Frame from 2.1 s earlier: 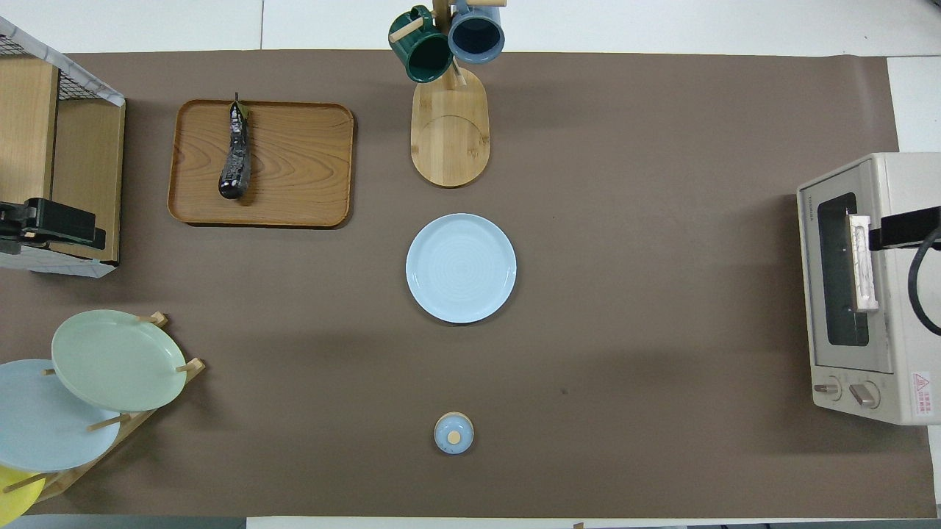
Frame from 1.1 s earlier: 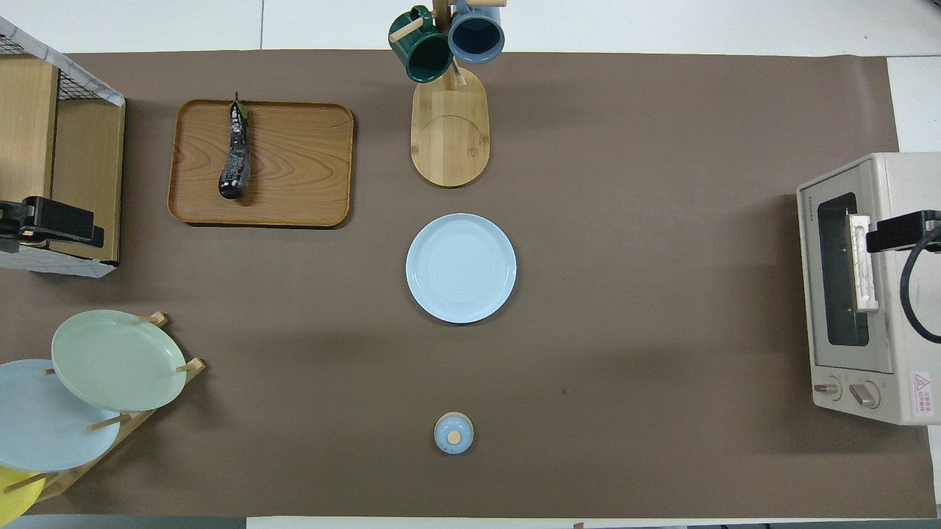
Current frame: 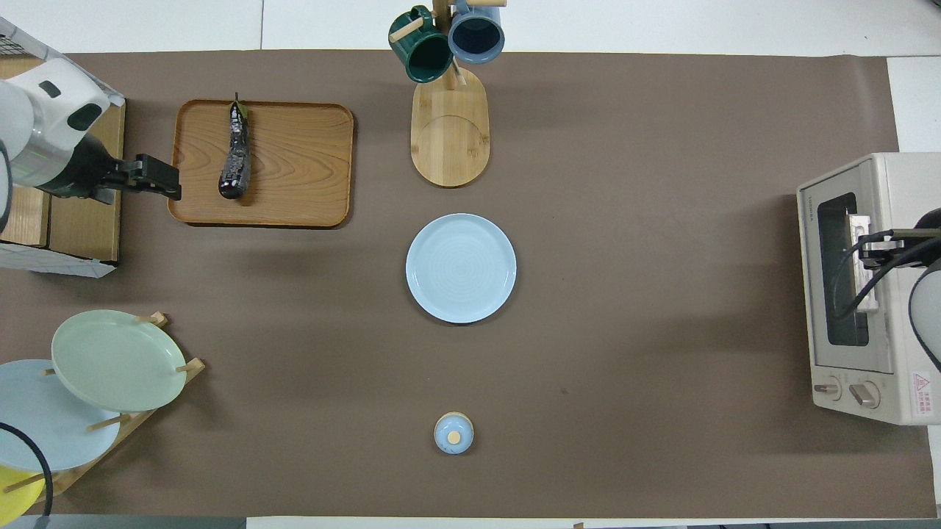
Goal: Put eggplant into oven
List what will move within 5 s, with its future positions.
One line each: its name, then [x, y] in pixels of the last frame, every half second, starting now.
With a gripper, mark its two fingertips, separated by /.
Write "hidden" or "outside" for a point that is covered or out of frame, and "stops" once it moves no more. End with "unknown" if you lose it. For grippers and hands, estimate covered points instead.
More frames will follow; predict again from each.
dark purple eggplant: [235, 151] [235, 151] [235, 151] [235, 151] [235, 151] [234, 150] [246, 155] [361, 211] [440, 259] [455, 270] [458, 268]
toaster oven door: [845, 267] [844, 267] [835, 268] [803, 270] [774, 274] [763, 276] stops
robot's left gripper: [173, 191]/[110, 196] [241, 178]/[186, 179] [254, 167]/[203, 167] [260, 180]/[212, 179] [255, 177]/[224, 177] [246, 171]/[223, 169] [252, 184]/[226, 183] [384, 237]/[357, 238] [458, 284]/[433, 286] [474, 293]/[451, 294] [468, 285]/[414, 287]
robot's right gripper: [870, 261]/[870, 261] [849, 258]/[848, 258] [828, 258]/[827, 258] [768, 256]/[768, 256] [724, 242]/[724, 241] [707, 235]/[707, 235] [694, 214]/[693, 214] [710, 211]/[680, 209] [698, 212]/[665, 210] [694, 213]/[655, 212] [694, 213]/[655, 212]

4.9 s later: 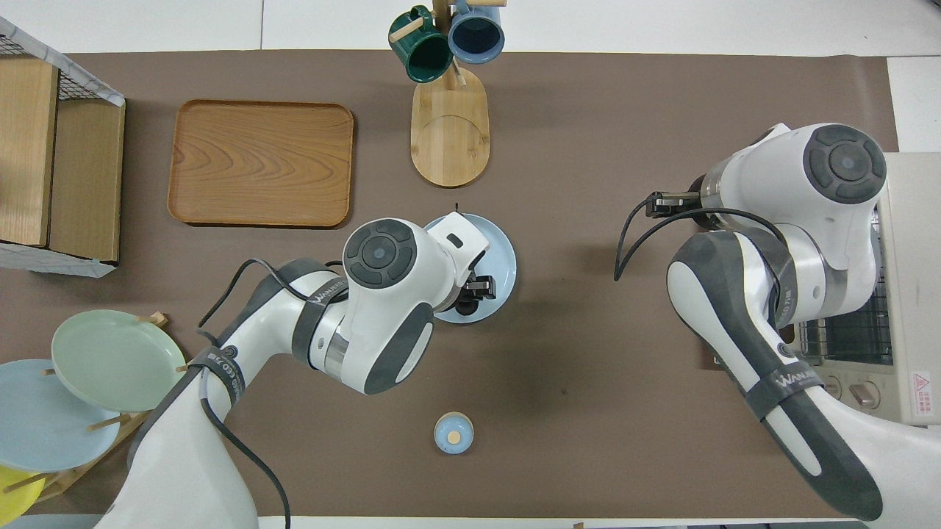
dark purple eggplant: [459, 267] [455, 270] hidden [457, 269] [457, 268] [460, 269] [533, 240] [622, 215] hidden hidden hidden
light blue plate: [462, 267] [462, 267] [462, 267] [462, 267] [462, 267] [465, 267] [539, 240] [632, 215] hidden hidden [837, 279]
robot's left gripper: [478, 290]/[437, 292] [355, 242]/[298, 242] [230, 203]/[170, 202] [164, 197]/[97, 198] [132, 220]/[57, 220] [129, 233]/[54, 232] [110, 238]/[29, 237] [104, 246]/[25, 246] [116, 247]/[39, 245] [111, 247]/[33, 245] [108, 247]/[30, 245]
robot's right gripper: [694, 213]/[655, 212] [637, 215]/[597, 213] [508, 210]/[467, 204] [414, 244]/[373, 243] [423, 263]/[394, 264] [418, 268]/[406, 269] [467, 248]/[466, 248] [638, 206]/[636, 206] [748, 252]/[746, 252] [790, 260]/[788, 260] [799, 263]/[786, 262]

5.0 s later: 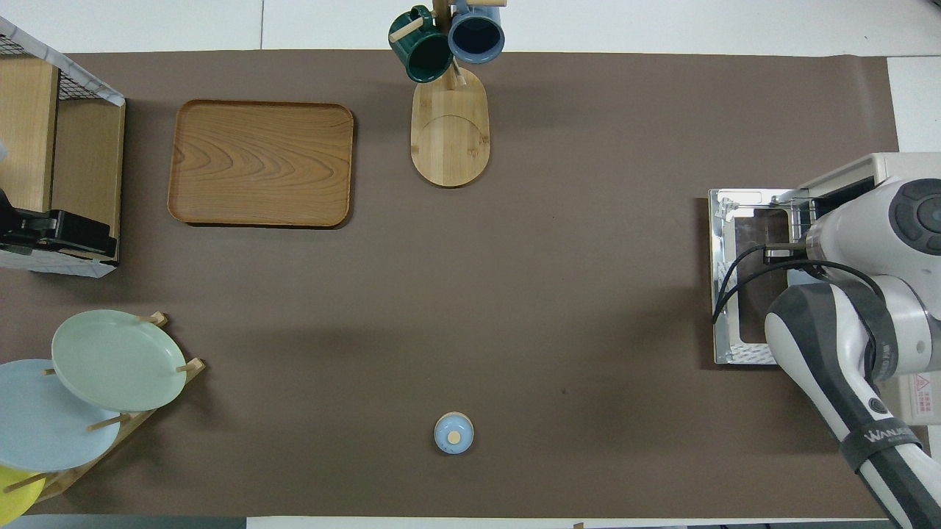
light blue plate: [837, 279] [830, 279] [833, 279] [834, 279] [837, 278] [844, 276] hidden hidden [890, 275] stops
toaster oven door: [763, 276] [763, 276] [763, 276] [763, 276] [766, 276] [778, 274] [816, 269] [840, 267] stops
robot's right gripper: [799, 263]/[786, 262] [786, 249]/[757, 246] [699, 241]/[698, 241] [688, 264]/[688, 263] [703, 266]/[703, 266] [734, 253]/[734, 253] [817, 244]/[817, 244] [854, 244]/[844, 246] [886, 244]/[828, 245] [927, 233]/[848, 233] [928, 235]/[847, 237]

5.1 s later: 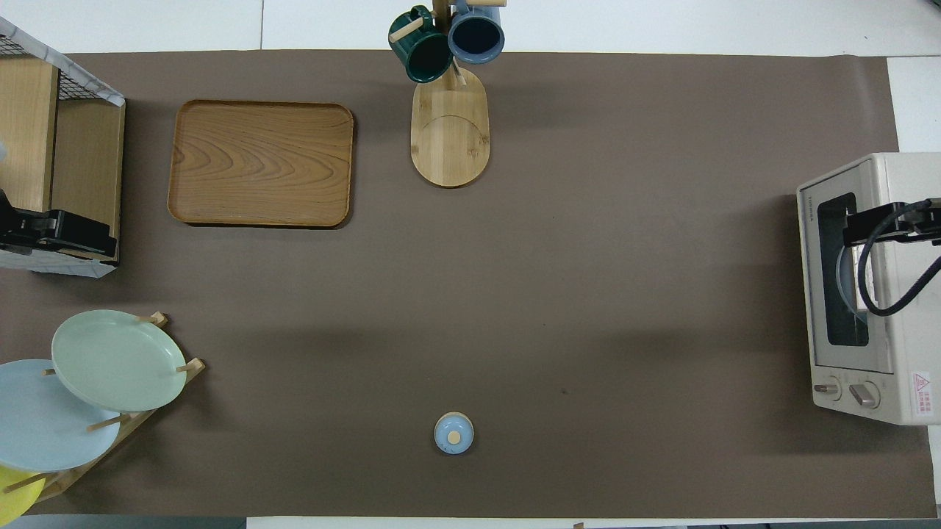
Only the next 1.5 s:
robot's right gripper: [934, 235]/[852, 237] outside/[876, 239] outside/[892, 241] outside/[876, 242]

